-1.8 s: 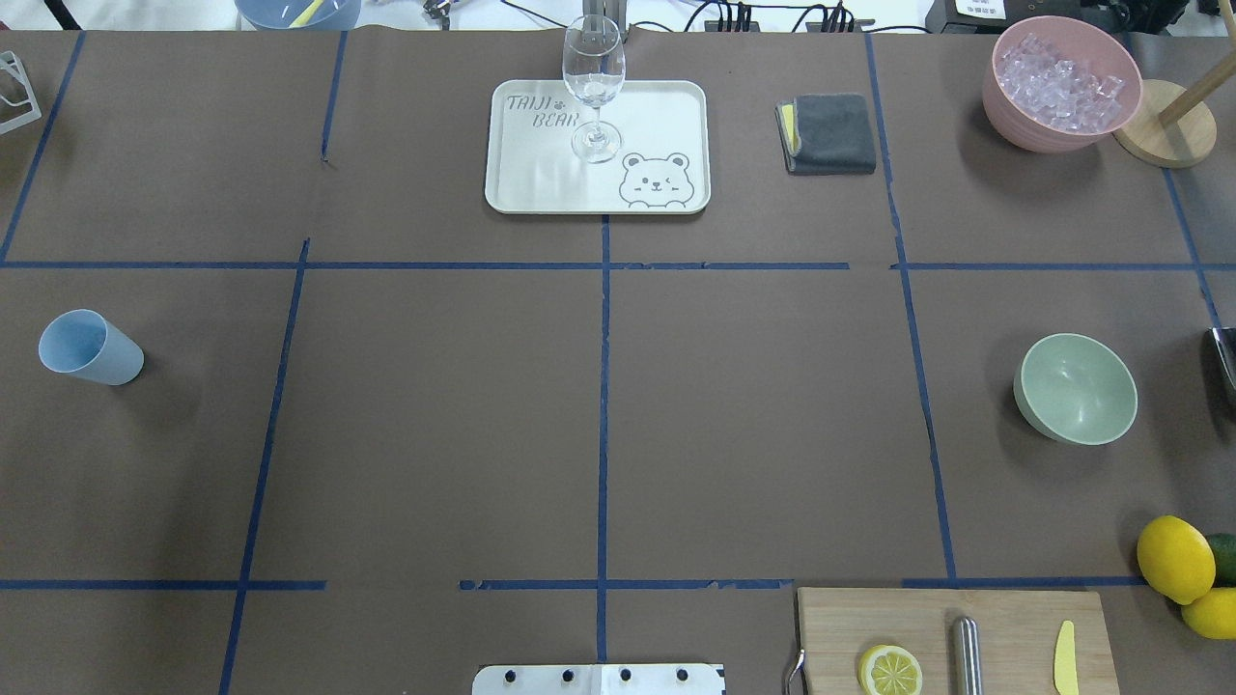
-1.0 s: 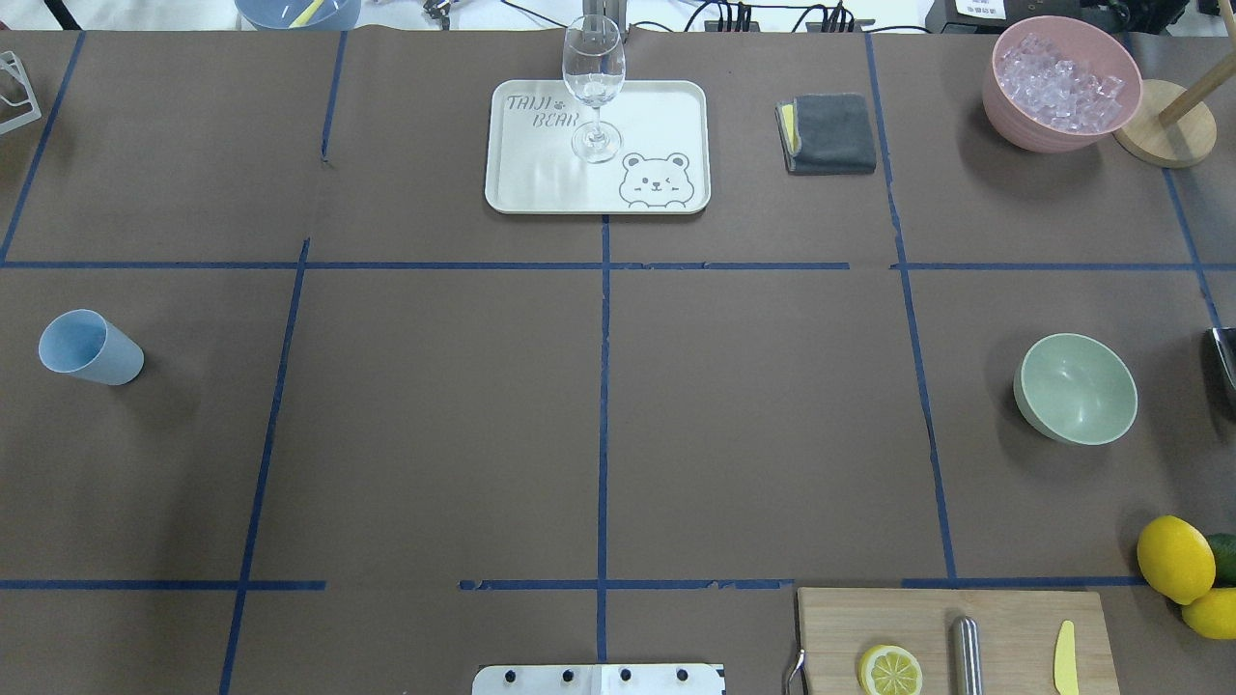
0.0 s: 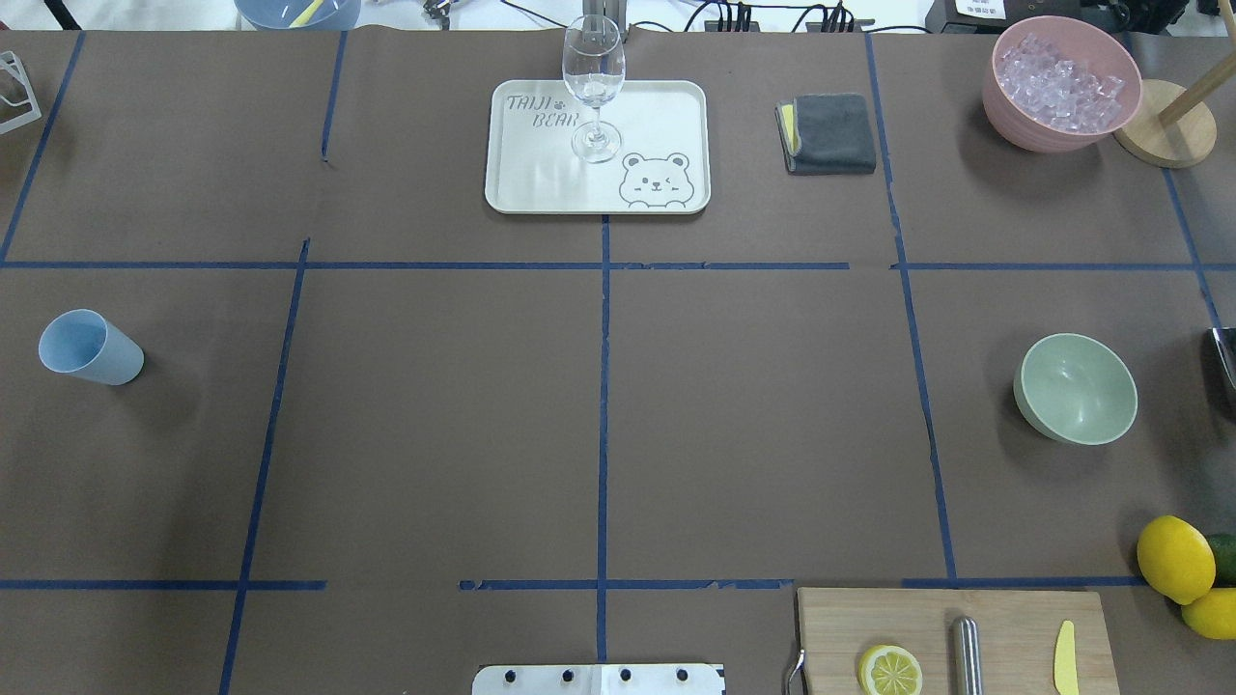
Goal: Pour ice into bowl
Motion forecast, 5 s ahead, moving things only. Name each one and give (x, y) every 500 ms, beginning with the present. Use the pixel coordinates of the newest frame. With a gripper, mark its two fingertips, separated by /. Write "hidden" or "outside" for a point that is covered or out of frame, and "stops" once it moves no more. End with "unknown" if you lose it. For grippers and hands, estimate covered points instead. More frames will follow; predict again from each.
green bowl: (1076, 388) (1076, 388) (1076, 388) (1073, 389) (1056, 389) (1014, 370) (898, 324) (737, 334) (580, 346) (539, 355) (499, 364)
robot's right gripper: outside (1177, 287)/outside (1087, 345)/(1146, 339) (1078, 387)/(1124, 380) (1087, 392)/(1094, 391) (1047, 365)/(1051, 365) (931, 327)/(934, 326) (782, 331)/(786, 331) (628, 355)/(633, 355) (539, 363)/(543, 364) (543, 372)/(547, 372)

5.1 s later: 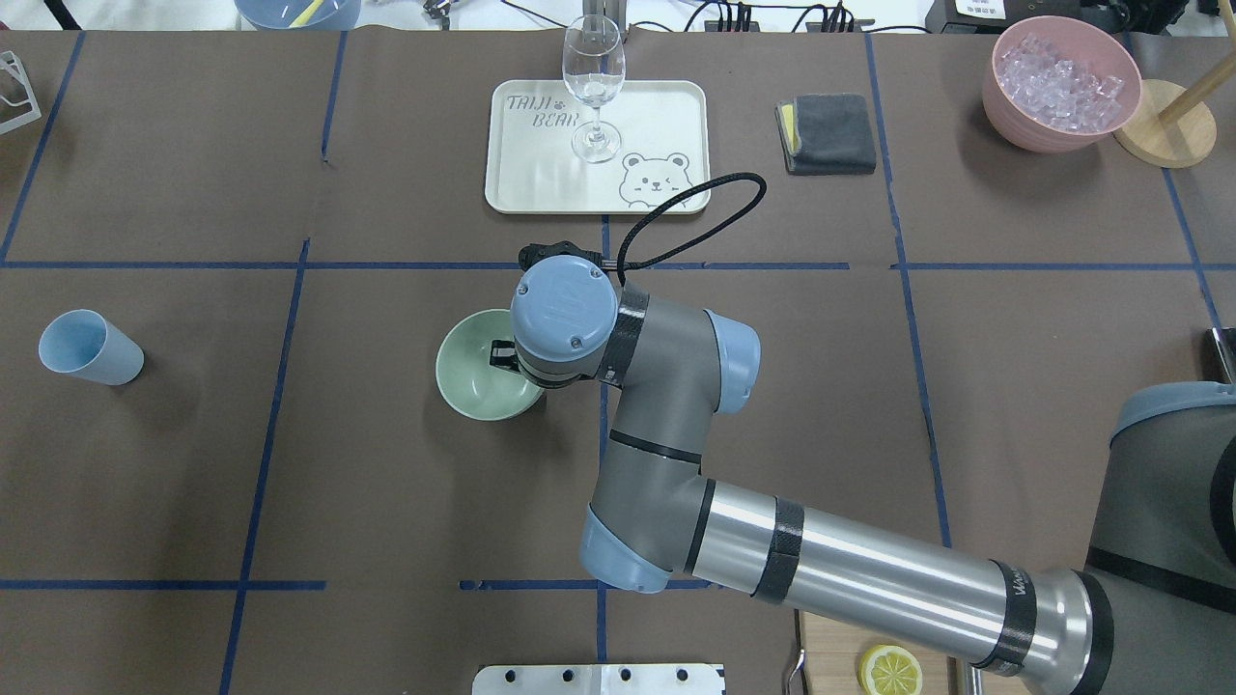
robot's left gripper: outside outside outside outside outside outside outside outside outside/(3, 281) (3, 341)/(75, 346) (20, 373)/(93, 378)
robot's right gripper: (544, 373)/(548, 373) (526, 366)/(558, 370) (540, 299)/(613, 307) (695, 248)/(772, 242) (944, 197)/(1015, 179) (1214, 218)/outside outside outside stops

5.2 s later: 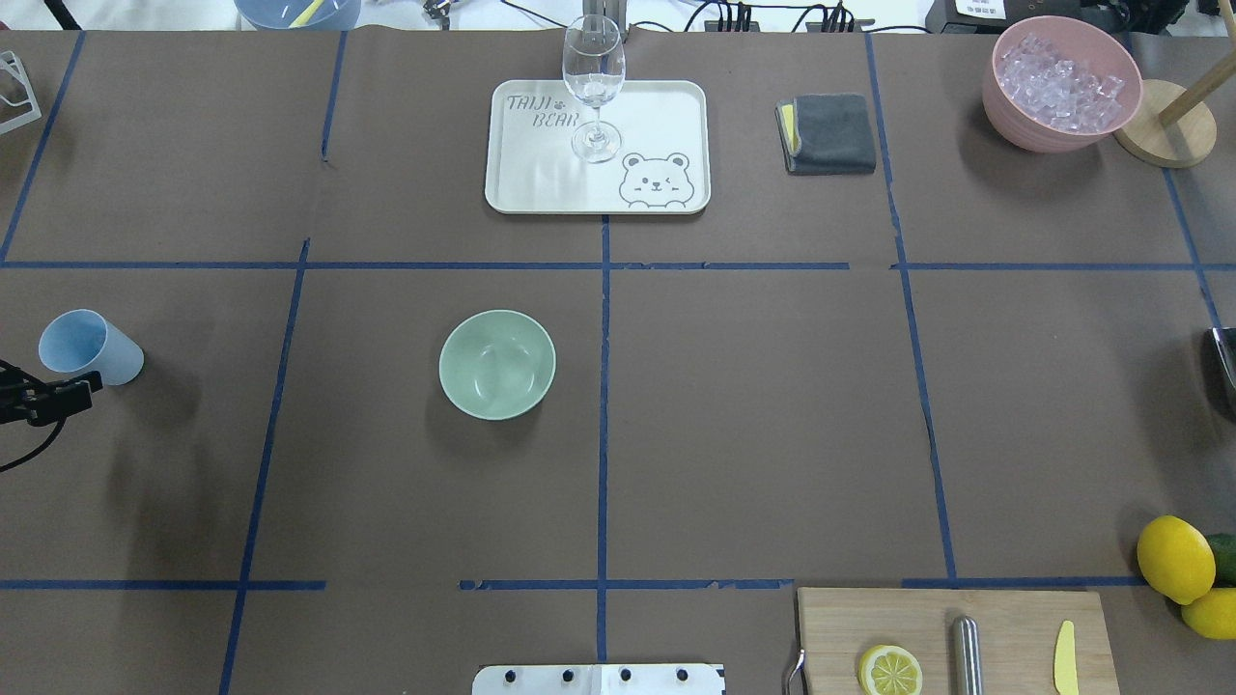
light blue cup: (91, 347) (91, 347) (91, 345) (91, 342) (91, 338) (90, 334) (89, 323) (96, 285) (137, 240) (195, 202) (260, 175)
robot's left gripper: (23, 375)/(97, 379) (51, 365)/(121, 369) (75, 360)/(142, 365) (78, 354)/(144, 362) (75, 345)/(141, 353) (79, 339)/(140, 345) (86, 328)/(133, 333) (89, 281)/(138, 293) (174, 241)/(219, 259) (223, 215)/(268, 235) (246, 162)/(297, 188)

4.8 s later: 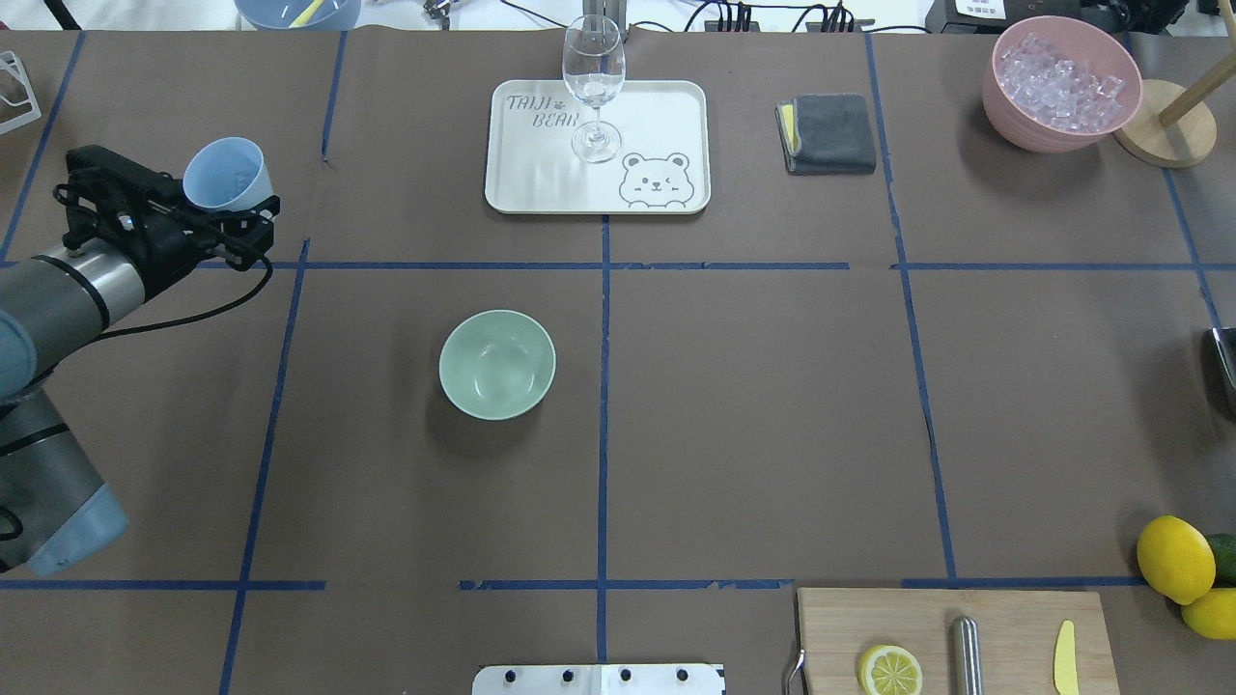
light blue cup: (230, 180) (307, 169) (382, 221) (401, 254) (409, 274) (416, 287) stops
clear ice cubes: (236, 195) (311, 179) (378, 228) (394, 256) (401, 277) (411, 296) hidden hidden hidden (436, 312) (444, 315)
robot's left gripper: (229, 178)/(279, 203) (296, 168)/(347, 195) (363, 219)/(411, 249) (375, 234)/(416, 271) (379, 243)/(412, 282) (396, 259)/(419, 298) (405, 258)/(419, 297) (410, 260)/(418, 298) (413, 254)/(414, 291) (417, 254)/(412, 289) (415, 250)/(406, 284)

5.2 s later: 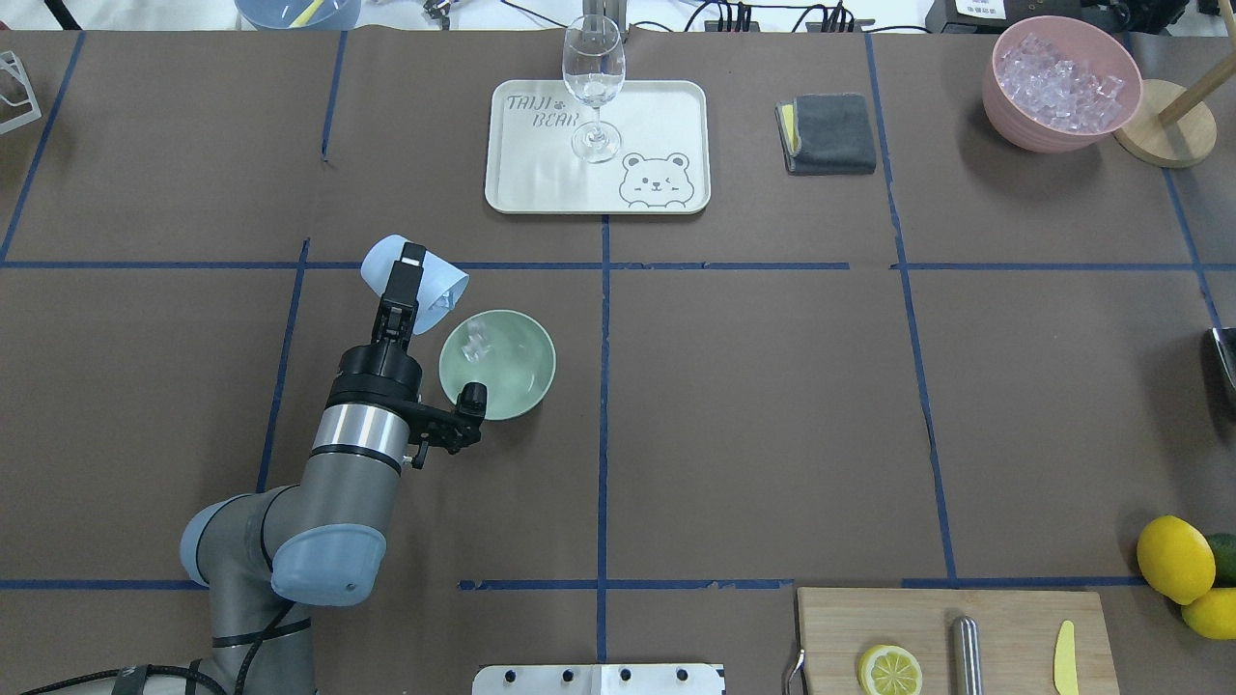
light blue cup: (415, 282) (417, 283) (418, 281) (417, 279) (411, 275) (405, 270) (405, 270) (428, 284) (423, 285) (397, 282) (274, 267)
clear ice cubes: (462, 328) (496, 366) (503, 376) stops
robot's left gripper: (415, 251)/(405, 284) (419, 251)/(407, 284) (419, 249)/(407, 282) (418, 245)/(409, 278) (412, 243)/(397, 273) (407, 237)/(394, 268) (399, 234)/(407, 270) (407, 250)/(445, 290) (405, 256)/(458, 287) (386, 273)/(439, 295) (272, 253)/(324, 269)

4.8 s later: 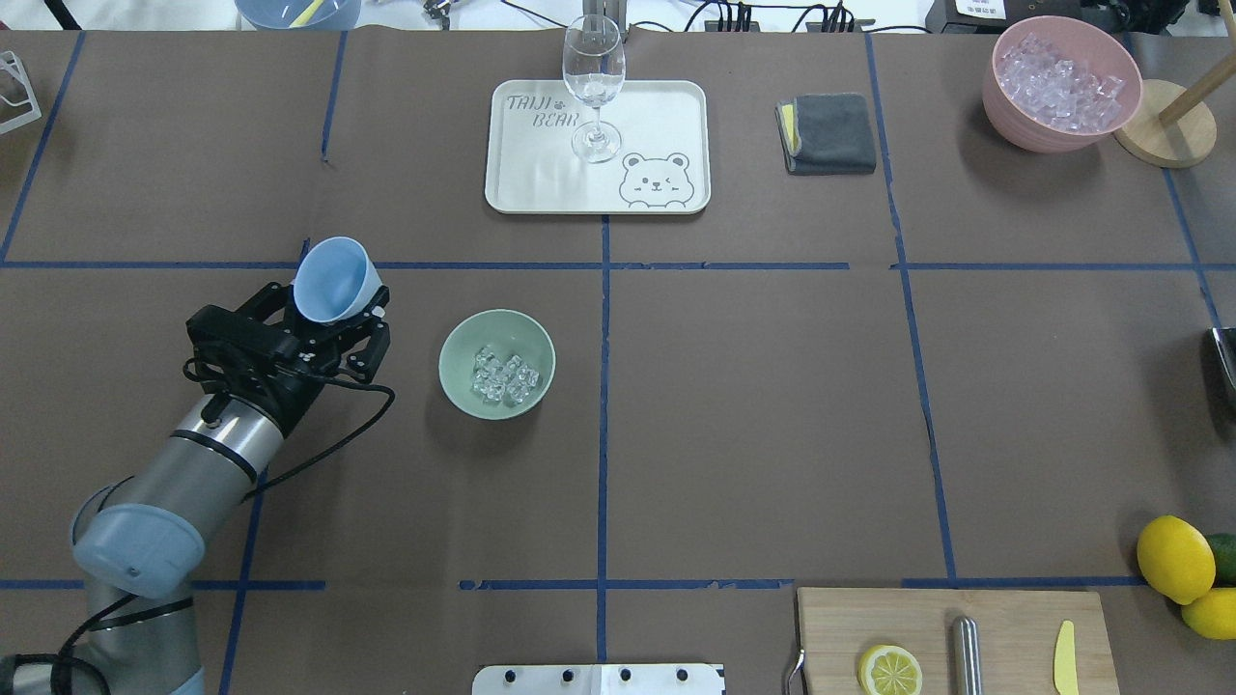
light blue cup: (340, 282) (173, 245) (41, 268) (20, 261) (59, 289) (97, 317) (108, 328) (114, 335) (122, 340) (116, 339) (112, 338)
robot's left gripper: (321, 269)/(374, 289) (163, 244)/(212, 253) (30, 267)/(81, 273) (14, 260)/(67, 264) (66, 291)/(116, 297) (93, 314)/(141, 321) (106, 325)/(153, 333) (91, 325)/(158, 338) (102, 320)/(168, 336) (85, 310)/(151, 332) (49, 272)/(117, 298)

